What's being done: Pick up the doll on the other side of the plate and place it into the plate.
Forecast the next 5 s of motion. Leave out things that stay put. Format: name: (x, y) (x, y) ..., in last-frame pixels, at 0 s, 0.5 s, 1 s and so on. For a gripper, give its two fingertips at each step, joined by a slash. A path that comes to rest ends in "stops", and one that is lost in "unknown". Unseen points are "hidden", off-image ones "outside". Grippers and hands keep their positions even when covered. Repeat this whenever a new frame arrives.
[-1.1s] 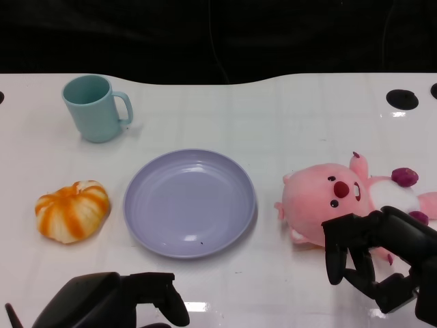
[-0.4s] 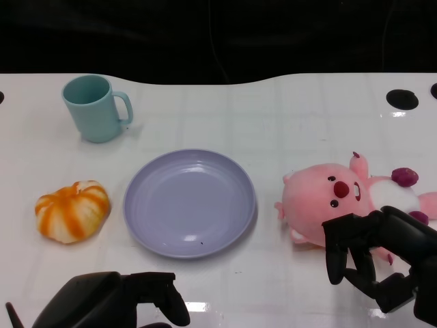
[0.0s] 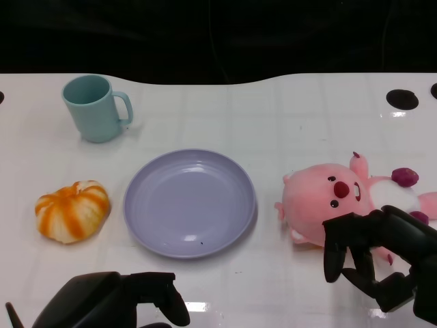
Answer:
pink plush doll: (351, 206) (351, 206) (351, 206) (351, 206) (351, 206) (349, 204) (346, 202) (345, 204) (337, 202) (308, 185) (265, 176)
left gripper: (169, 327)/(186, 323) (169, 327)/(186, 323) (168, 327)/(185, 323) (169, 327)/(186, 323) (171, 327)/(189, 325) (172, 327)/(190, 327) (175, 327)/(193, 327) (176, 327)/(194, 327) (177, 327)/(195, 327) (179, 327)/(196, 327) (184, 327)/(202, 327)
right gripper: (343, 271)/(330, 280) (323, 263)/(292, 237) (331, 252)/(302, 167) (344, 234)/(322, 138) (347, 231)/(320, 149) (337, 220)/(311, 158) (329, 213)/(305, 161) (324, 217)/(301, 176) (313, 221)/(297, 172) (286, 208)/(271, 153) (247, 199)/(228, 144)

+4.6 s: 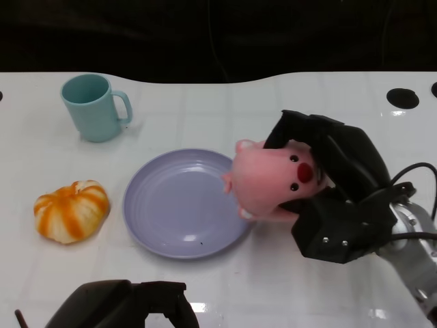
pink plush doll: (301, 181) (256, 175) (211, 168) (201, 184) (194, 192) stops
left gripper: (179, 327)/(197, 327) (185, 327)/(203, 327) (192, 327)/(210, 327) (194, 327)/(212, 327) (194, 327)/(211, 327) (194, 327)/(211, 327) (192, 327)/(210, 327) (189, 327)/(207, 327) (186, 327)/(203, 327) (181, 327)/(199, 327) (179, 327)/(197, 327)
right gripper: (280, 205)/(265, 148) (239, 197)/(218, 143) (198, 190)/(171, 138) (196, 195)/(165, 131) (212, 196)/(174, 122) (246, 219)/(201, 131) (296, 253)/(258, 184) (331, 269)/(308, 253) (351, 277)/(339, 291) (346, 272)/(336, 282) (340, 271)/(330, 279)

